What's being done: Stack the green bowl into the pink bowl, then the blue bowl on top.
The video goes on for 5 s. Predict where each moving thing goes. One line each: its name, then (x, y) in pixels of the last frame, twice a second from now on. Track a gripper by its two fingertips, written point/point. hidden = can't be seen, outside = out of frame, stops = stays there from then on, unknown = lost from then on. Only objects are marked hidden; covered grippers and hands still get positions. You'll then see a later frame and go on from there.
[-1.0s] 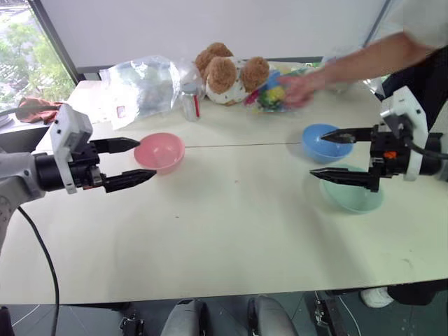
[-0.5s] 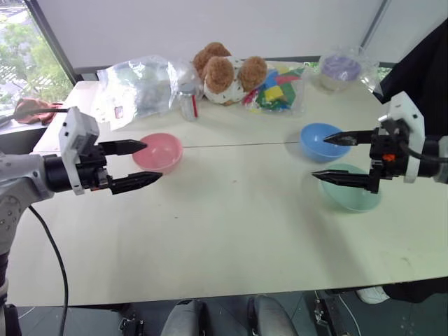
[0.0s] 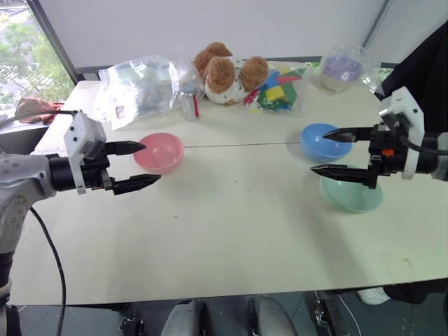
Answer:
pink bowl: (159, 153) (162, 153) (169, 150) (235, 163) (244, 182) (241, 181) (241, 181) (239, 181) (238, 181) (234, 183) (232, 183)
green bowl: (351, 189) (357, 190) (357, 190) (357, 190) (357, 190) (354, 189) (355, 190) (311, 185) (267, 179) (235, 180) (233, 180)
left gripper: (146, 146)/(162, 176) (158, 150)/(167, 178) (173, 160)/(178, 170) (228, 179)/(229, 188) (243, 200)/(234, 213) (228, 135)/(223, 171) (165, 125)/(169, 158) (159, 129)/(165, 161) (152, 132)/(161, 164) stops
right gripper: (322, 136)/(310, 168) (308, 139)/(298, 174) (315, 139)/(302, 174) (320, 139)/(306, 174) (326, 144)/(310, 178) (338, 163)/(320, 192) (347, 197)/(330, 220) (307, 193)/(298, 212) (266, 188)/(265, 203) (242, 180)/(249, 202) (270, 167)/(274, 183)

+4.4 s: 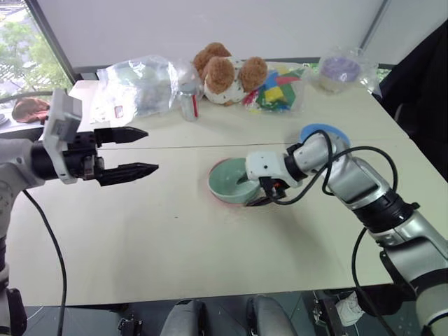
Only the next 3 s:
blue bowl: (326, 144) (324, 141) (323, 139) (304, 130) (258, 146) (239, 168) (238, 171)
left gripper: (149, 134)/(160, 167) (151, 132)/(162, 164) (153, 130)/(164, 161) (154, 127)/(165, 159) (153, 128)/(165, 159) (153, 131)/(166, 162) (154, 136)/(166, 167)
right gripper: (237, 183)/(244, 206) (264, 170)/(269, 187) (292, 157)/(293, 168) (301, 143)/(295, 153) (270, 158)/(263, 173) (245, 158)/(254, 187) (252, 130)/(263, 170)

